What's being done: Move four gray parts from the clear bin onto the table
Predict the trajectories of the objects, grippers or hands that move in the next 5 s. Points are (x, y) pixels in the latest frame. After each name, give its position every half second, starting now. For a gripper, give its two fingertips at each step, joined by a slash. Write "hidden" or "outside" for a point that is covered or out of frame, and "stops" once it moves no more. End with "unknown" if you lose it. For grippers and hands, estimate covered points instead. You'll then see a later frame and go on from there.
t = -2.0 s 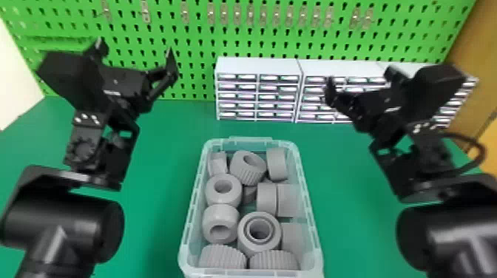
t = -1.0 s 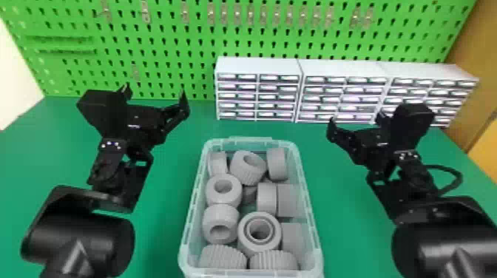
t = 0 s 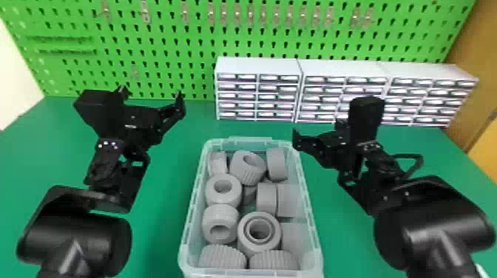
robot's right gripper: (295, 127)/(334, 120) (270, 134)/(308, 123) (250, 159)/(286, 142) (259, 182)/(294, 163) (257, 188)/(291, 168) (256, 188)/(289, 167) (255, 185)/(288, 163) (247, 175)/(277, 152) (240, 183)/(266, 157) (230, 186)/(253, 157) (233, 189)/(253, 159)

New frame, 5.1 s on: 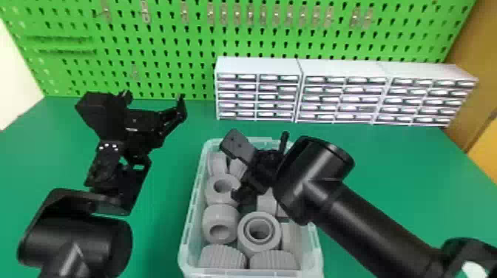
smooth gray ring: (224, 191) (224, 191) (225, 192) (226, 194) (228, 195) (228, 196) (225, 200) (223, 201) (223, 201) (223, 201) (222, 194)
robot's right gripper: (233, 191)/(252, 161) (228, 179)/(246, 147) (226, 184)/(243, 151) (223, 183)/(240, 150) (224, 192)/(239, 161) (222, 197)/(234, 165) (214, 197)/(226, 164) (208, 198)/(219, 163) (212, 203)/(223, 169) (214, 198)/(222, 175) (216, 191)/(219, 180)

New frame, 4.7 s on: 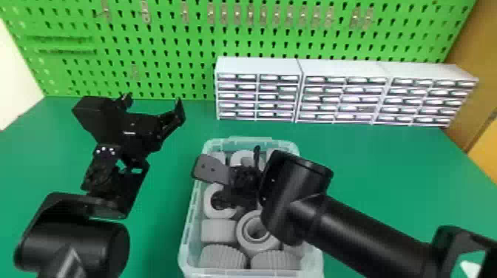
smooth gray ring: (223, 201) (221, 190) (218, 178) (238, 157) (273, 129) (313, 147) (354, 177) (371, 197) (371, 211) (371, 225) (372, 231)
robot's right gripper: (215, 196)/(222, 176) (215, 190)/(218, 179) (213, 178)/(216, 169) (225, 141)/(229, 133) (274, 113)/(280, 105) (330, 125)/(339, 118) (372, 167)/(382, 163) (386, 202)/(396, 200) (384, 225)/(394, 224) (379, 228)/(389, 226) (373, 225)/(393, 222)

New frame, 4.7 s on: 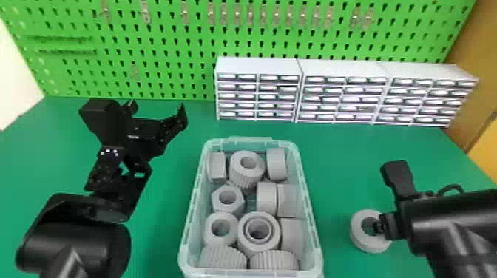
robot's right gripper: (378, 226)/(389, 225) (372, 224)/(393, 221) (365, 202)/(389, 198) (336, 179)/(359, 171) (297, 171)/(317, 159) (271, 175)/(289, 162) (268, 180)/(286, 168) (269, 180)/(287, 167) (265, 179)/(283, 166) (254, 182)/(270, 166) (248, 179)/(263, 162)

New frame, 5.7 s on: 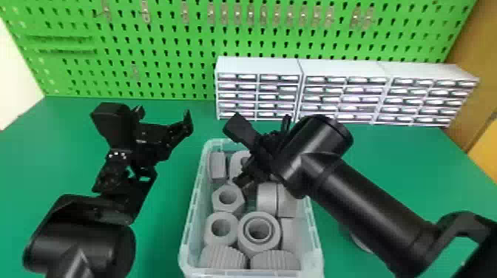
ribbed gray ring: (247, 169) (246, 169) (245, 170) (244, 170) (245, 171) (247, 171) (244, 170) (240, 156) (260, 141) (287, 126) (318, 143)
robot's right gripper: (235, 178)/(249, 161) (239, 178)/(252, 161) (236, 178)/(249, 161) (231, 180)/(244, 162) (232, 185)/(244, 168) (234, 186)/(243, 174) (233, 177)/(238, 169) (229, 169)/(234, 161) (229, 139)/(235, 132) (270, 124)/(277, 117) (312, 144)/(320, 139)

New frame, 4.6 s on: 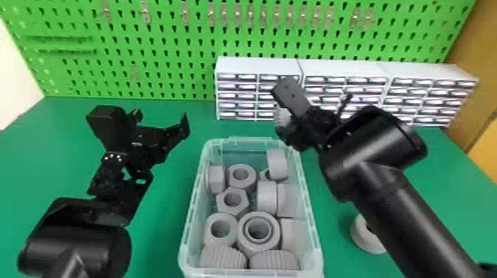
ribbed gray ring: (292, 123) (325, 148) (357, 172) (352, 192) (337, 192) (334, 196) (330, 200) (327, 203) stops
robot's right gripper: (279, 127)/(287, 120) (320, 148)/(328, 144) (341, 177)/(350, 174) (337, 194)/(345, 192) (321, 195)/(329, 193) (309, 198)/(317, 196) (310, 199)/(318, 196) (308, 199)/(321, 195) (307, 199)/(323, 194) (310, 179)/(328, 173) (293, 152)/(313, 143)

